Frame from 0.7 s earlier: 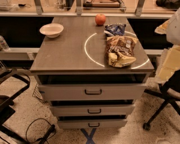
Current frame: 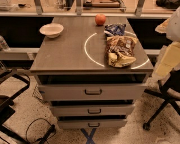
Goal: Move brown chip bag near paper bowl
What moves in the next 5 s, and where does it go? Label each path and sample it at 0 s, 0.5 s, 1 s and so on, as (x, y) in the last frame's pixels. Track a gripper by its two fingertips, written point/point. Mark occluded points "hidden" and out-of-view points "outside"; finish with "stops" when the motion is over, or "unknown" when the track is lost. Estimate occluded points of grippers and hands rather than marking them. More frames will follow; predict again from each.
robot gripper with yellow fingers: (153, 78)/(156, 31) (142, 64)/(157, 27) (131, 50)/(158, 24) (123, 41)/(158, 22) (122, 41)/(157, 23) (113, 45)/(145, 33) (108, 48)/(139, 38) (106, 52)/(134, 44) (109, 53)/(130, 47) (111, 52)/(128, 47) (111, 52)/(128, 47)

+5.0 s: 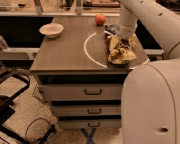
brown chip bag: (121, 50) (121, 49) (122, 42) (122, 30) (121, 24) (119, 19) (108, 16) (94, 16) (85, 17) (80, 19) (78, 21)
robot gripper with yellow fingers: (111, 52)/(128, 47) (112, 52)/(126, 48) (115, 43)/(126, 39) (117, 29)/(127, 26) (116, 21)/(126, 18) (114, 16)/(124, 14) (104, 13)/(113, 11) (91, 13)/(99, 11) (83, 15)/(91, 13) (78, 17)/(86, 15) (76, 19)/(84, 17)

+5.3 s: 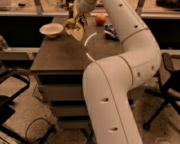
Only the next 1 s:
brown chip bag: (76, 21) (76, 25) (74, 33)
robot gripper with yellow fingers: (75, 20)/(83, 18) (71, 20)/(85, 19) (61, 20)/(93, 20)

